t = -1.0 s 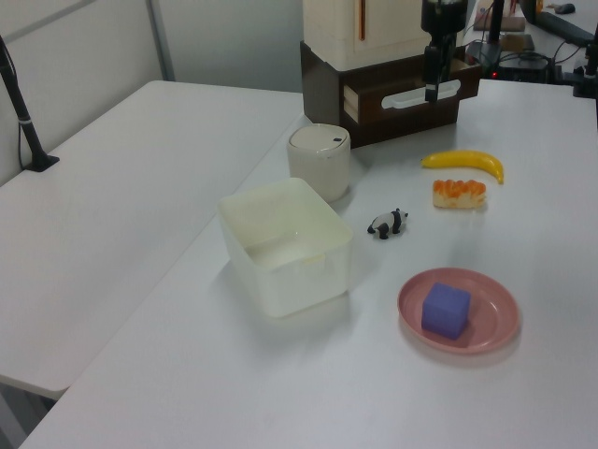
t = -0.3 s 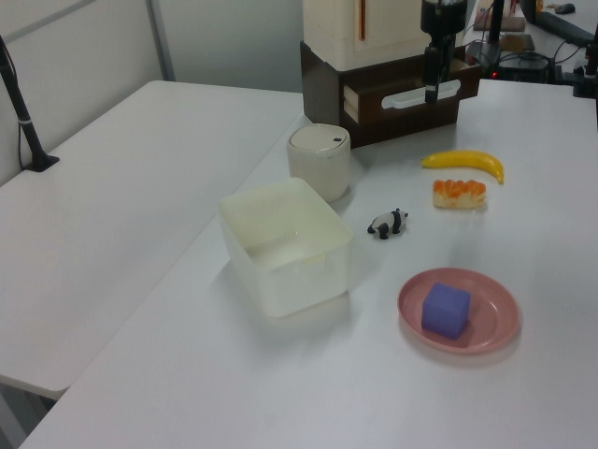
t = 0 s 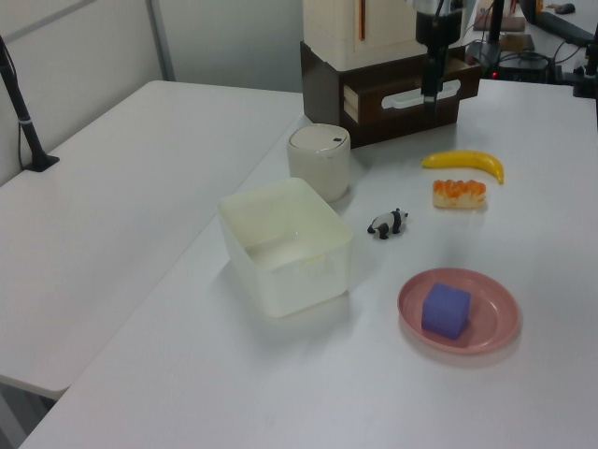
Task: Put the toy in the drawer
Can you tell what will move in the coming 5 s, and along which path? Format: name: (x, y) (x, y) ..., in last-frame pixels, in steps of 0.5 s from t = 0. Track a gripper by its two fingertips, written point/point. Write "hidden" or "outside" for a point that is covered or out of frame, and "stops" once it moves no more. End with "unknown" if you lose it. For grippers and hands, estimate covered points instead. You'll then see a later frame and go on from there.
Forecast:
black and white panda toy: (388, 224) (388, 224) (388, 224) (388, 224) (387, 224) (384, 220) (374, 178) (388, 95) (413, 66) (408, 75) (370, 83)
gripper: (436, 92)/(429, 112) (412, 134)/(413, 158) (391, 180)/(402, 205) (388, 202)/(402, 227) (391, 215)/(404, 232) (387, 219)/(395, 229) (376, 175)/(383, 186) (391, 87)/(397, 98) (414, 65)/(421, 75) (416, 53)/(425, 70) (408, 48)/(420, 72)

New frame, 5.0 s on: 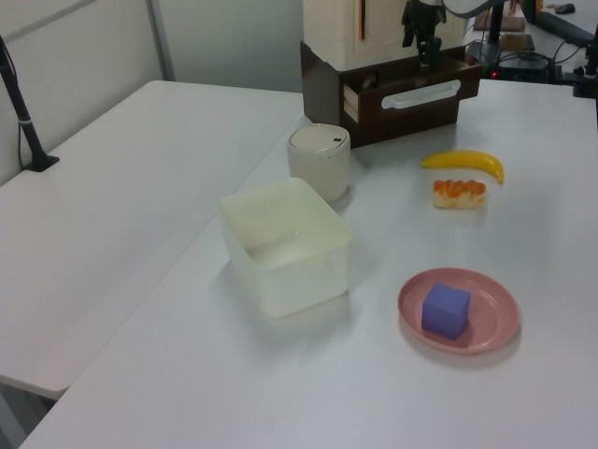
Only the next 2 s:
gripper: (407, 48)/(419, 72) (398, 72)/(402, 96) (411, 78)/(405, 97) (427, 75)/(413, 95) (435, 67)/(423, 87)

